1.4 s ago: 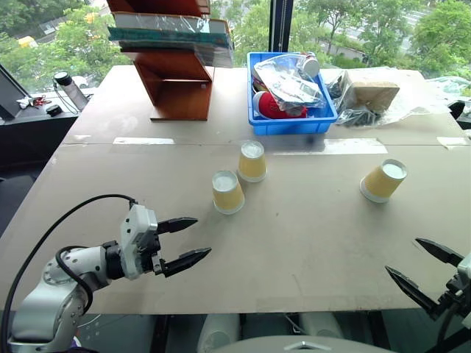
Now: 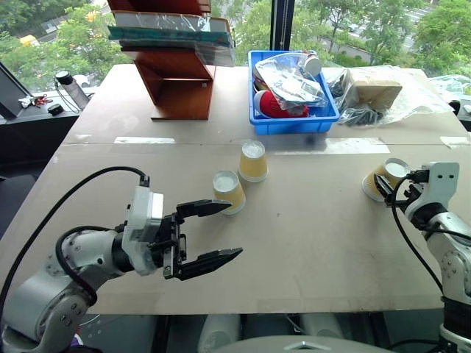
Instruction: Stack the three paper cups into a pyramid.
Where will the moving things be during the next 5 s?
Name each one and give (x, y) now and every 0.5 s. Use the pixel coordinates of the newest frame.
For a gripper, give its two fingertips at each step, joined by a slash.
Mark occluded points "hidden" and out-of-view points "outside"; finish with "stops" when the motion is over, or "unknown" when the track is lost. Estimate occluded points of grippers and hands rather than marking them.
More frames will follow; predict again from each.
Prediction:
yellow paper cup: (385, 180) (386, 179) (313, 196) (287, 209) (293, 210) (297, 211) (297, 211) (297, 211) (299, 212) (302, 213) (304, 213)
yellow paper cup: (228, 193) (228, 193) (228, 193) (228, 193) (228, 193) (228, 193) (228, 193) (229, 192) (236, 193) (257, 209) (268, 209)
left gripper: (233, 204)/(243, 249) (228, 195)/(238, 243) (211, 206)/(221, 244) (199, 211)/(210, 248) (202, 211)/(213, 249) (204, 211)/(214, 250) (206, 193)/(220, 224) (214, 180)/(230, 204) (232, 180)/(244, 197) (254, 195)/(265, 216) (265, 195)/(274, 217)
right gripper: (374, 174)/(403, 169) (377, 172)/(401, 170) (302, 199)/(324, 180) (279, 215)/(296, 189) (285, 216)/(302, 190) (288, 215)/(306, 191) (314, 233)/(326, 193) (332, 248)/(343, 195) (335, 254)/(349, 203) (334, 255)/(350, 205) (333, 260)/(350, 210)

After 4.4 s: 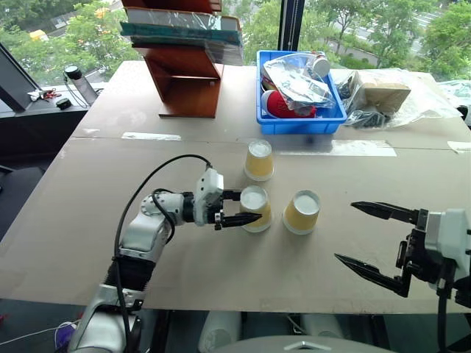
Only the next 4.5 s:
yellow paper cup: (255, 209) (266, 209) (267, 212) stops
yellow paper cup: (258, 160) (258, 160) (258, 160) (258, 160) (259, 159) (260, 160) (265, 157) (283, 149) (296, 185) (295, 188)
left gripper: (252, 195)/(263, 215) (263, 195)/(273, 217) (245, 187)/(254, 213) (255, 150)/(269, 172) (260, 137)/(276, 158) (258, 138)/(274, 159) (262, 140)/(276, 155) (279, 130)/(291, 146) (294, 163)/(304, 188) (294, 161)/(299, 202)
right gripper: (334, 254)/(350, 204) (333, 259)/(350, 209) (333, 255)/(353, 207) (342, 242)/(365, 192) (373, 238)/(404, 194) (376, 237)/(407, 193) (374, 238)/(405, 194) (372, 238)/(403, 195) (374, 243)/(405, 202) (371, 246)/(403, 204)

